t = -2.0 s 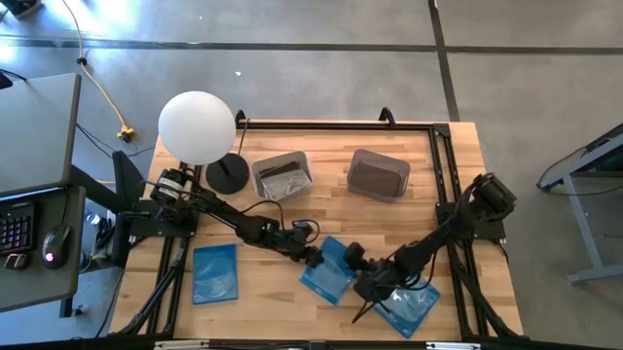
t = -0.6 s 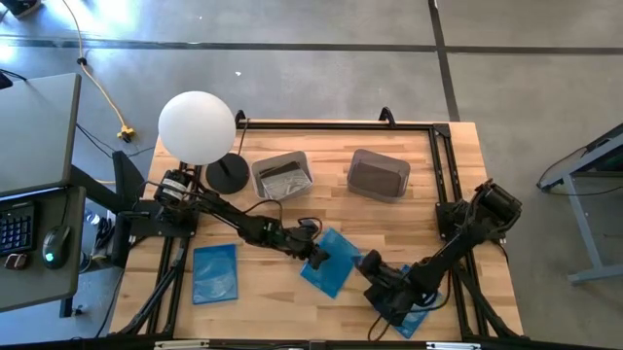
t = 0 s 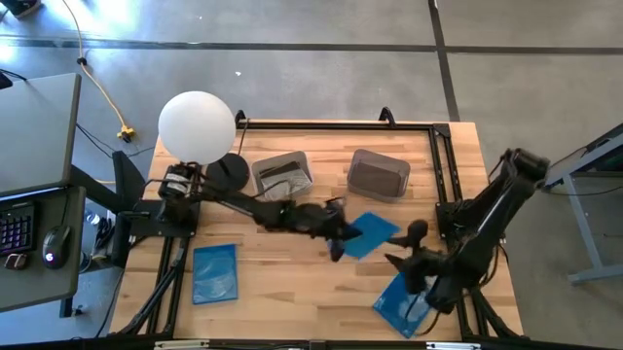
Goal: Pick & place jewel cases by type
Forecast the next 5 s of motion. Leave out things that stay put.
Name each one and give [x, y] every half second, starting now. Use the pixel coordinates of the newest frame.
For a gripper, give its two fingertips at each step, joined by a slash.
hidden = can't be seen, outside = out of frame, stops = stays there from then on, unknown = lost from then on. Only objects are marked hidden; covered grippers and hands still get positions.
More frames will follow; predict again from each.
blue jewel case: [368, 235] [381, 175] [372, 172] [370, 174] [365, 176] stops
blue jewel case: [406, 301] [406, 301] [406, 301] [406, 301] [406, 301] [406, 301] [380, 293] [359, 276] [359, 276] [361, 279] [363, 282]
robot's left gripper: [362, 233]/[362, 234] [380, 175]/[380, 176] [368, 168]/[368, 171] [366, 159]/[366, 168] [379, 193]/[379, 207] [364, 260]/[366, 275] [353, 263]/[358, 276] [338, 255]/[345, 266] [345, 259]/[352, 268] [348, 266]/[355, 274] [346, 270]/[353, 278]
robot's right gripper: [384, 254]/[385, 241] [420, 270]/[419, 257] [423, 273]/[421, 261] [421, 277]/[419, 264] [421, 277]/[419, 264] [421, 312]/[412, 300] [381, 300]/[375, 288] [376, 290]/[369, 279] [383, 283]/[377, 273] [377, 283]/[371, 274] [378, 280]/[372, 271]

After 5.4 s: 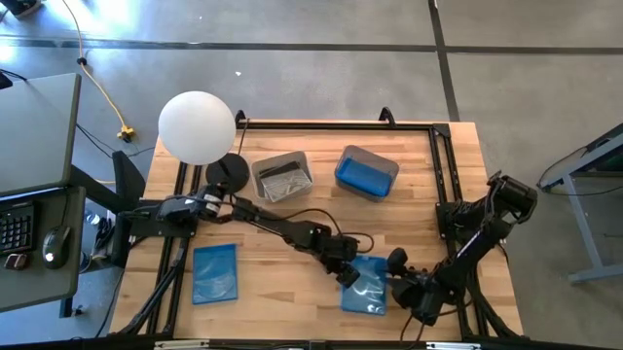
blue jewel case: [364, 285] [362, 285] [360, 286] [357, 286] [366, 264] [365, 195] [363, 175] [361, 171] [356, 175] stops
robot's left gripper: [341, 283]/[349, 290] [342, 282]/[351, 288] [359, 275]/[366, 282] [360, 282]/[362, 285] [373, 275]/[373, 275] [380, 195]/[380, 195] [368, 169]/[368, 170] [366, 164]/[366, 175] [360, 178]/[358, 189] [308, 226]/[315, 239] [242, 266]/[252, 273]
robot's right gripper: [383, 277]/[379, 267] [377, 291]/[371, 282] [374, 281]/[368, 272] [387, 277]/[383, 270] [404, 271]/[402, 260] [405, 266]/[404, 256] [401, 264]/[400, 253] [400, 263]/[399, 252] [398, 261]/[397, 250] [375, 269]/[375, 258] [356, 274]/[355, 262]

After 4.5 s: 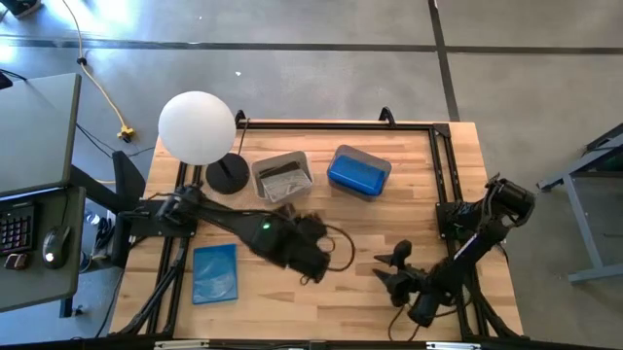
blue jewel case: [215, 274] [215, 274] [228, 274] [290, 273] [306, 270] [306, 270] [307, 271] [312, 272] [317, 272] [322, 271] [323, 268]
robot's left gripper: [308, 226]/[315, 239] [242, 266]/[252, 273] [217, 282]/[226, 285] [290, 278]/[297, 284] [306, 268]/[312, 275] [255, 267]/[264, 270] [280, 271]/[287, 273] [290, 271]/[297, 273] [300, 269]/[307, 272] stops
robot's right gripper: [375, 269]/[375, 258] [356, 274]/[355, 262] [354, 264]/[353, 252] [353, 267]/[352, 255] [350, 279]/[344, 270] [343, 280]/[336, 272] [329, 281]/[322, 274] [327, 279]/[320, 272] [332, 281]/[325, 275] stops

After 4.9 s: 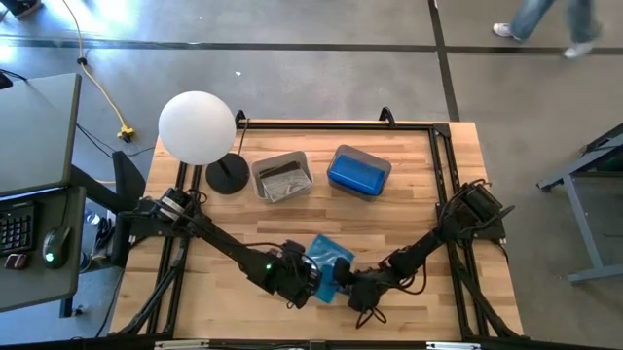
blue jewel case: [323, 268] [321, 265] [319, 263] [316, 260] [326, 257] [337, 254] [342, 252] [341, 252] [340, 254] stops
robot's left gripper: [305, 267]/[312, 271] [297, 276]/[304, 279] [308, 275]/[315, 278] [309, 268]/[315, 270] [309, 255]/[316, 258] [333, 245]/[339, 248] [320, 256]/[326, 259] [318, 254]/[324, 258] [318, 255]/[325, 258] [322, 256]/[328, 259] [329, 253]/[334, 257]
robot's right gripper: [334, 278]/[327, 272] [340, 269]/[335, 265] [345, 256]/[340, 249] [347, 264]/[342, 258] [353, 272]/[348, 264] [353, 271]/[348, 264] [354, 263]/[349, 257] [362, 266]/[359, 258] [371, 269]/[369, 255] [362, 264]/[364, 250] [363, 261]/[364, 247]

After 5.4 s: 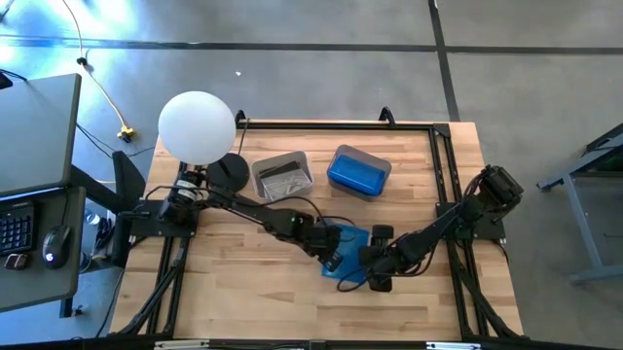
blue jewel case: [346, 254] [329, 246] [282, 231] [270, 228] [290, 232] [315, 236] [315, 236] [314, 236] [314, 236] [318, 233] [324, 231]
robot's left gripper: [330, 247]/[336, 252] [354, 241]/[360, 247] [332, 242]/[337, 249] [289, 240]/[296, 245] [314, 239]/[320, 243] [317, 242]/[320, 246] [263, 239]/[268, 242] [268, 251]/[273, 253] [291, 241]/[301, 244] [297, 237]/[307, 240] [301, 226]/[311, 230]
robot's right gripper: [364, 262]/[365, 248] [362, 257]/[363, 243] [361, 255]/[363, 242] [354, 256]/[355, 242] [346, 247]/[345, 233] [348, 243]/[346, 230] [343, 244]/[339, 231] [344, 247]/[339, 234] [349, 243]/[344, 231] [345, 238]/[341, 227] [346, 246]/[341, 235]

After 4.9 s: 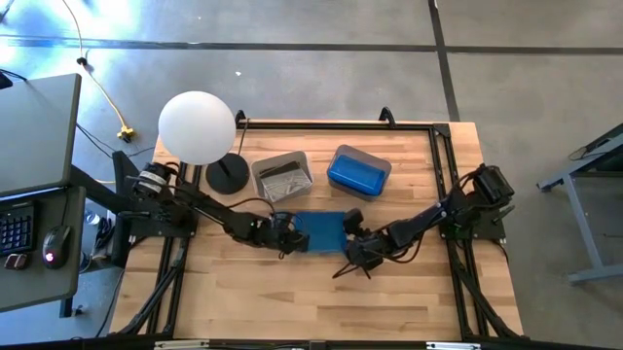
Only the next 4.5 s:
blue jewel case: [322, 231] [330, 229] [339, 226] [345, 218] [349, 201] [352, 183] [354, 172] stops
robot's left gripper: [299, 231]/[309, 233] [313, 223]/[323, 226] [317, 232]/[326, 233] [322, 212]/[331, 218] [320, 181]/[329, 193] [318, 179]/[326, 192] [318, 183]/[326, 196] [318, 184]/[325, 197] [283, 180]/[289, 193] [252, 171]/[259, 182]
robot's right gripper: [346, 245]/[341, 235] [343, 247]/[338, 236] [345, 229]/[344, 223] [351, 230]/[351, 227] [363, 221]/[363, 218] [368, 183]/[369, 177] [360, 178]/[362, 173] [353, 181]/[356, 170] [375, 174]/[379, 162] [406, 192]/[408, 179]

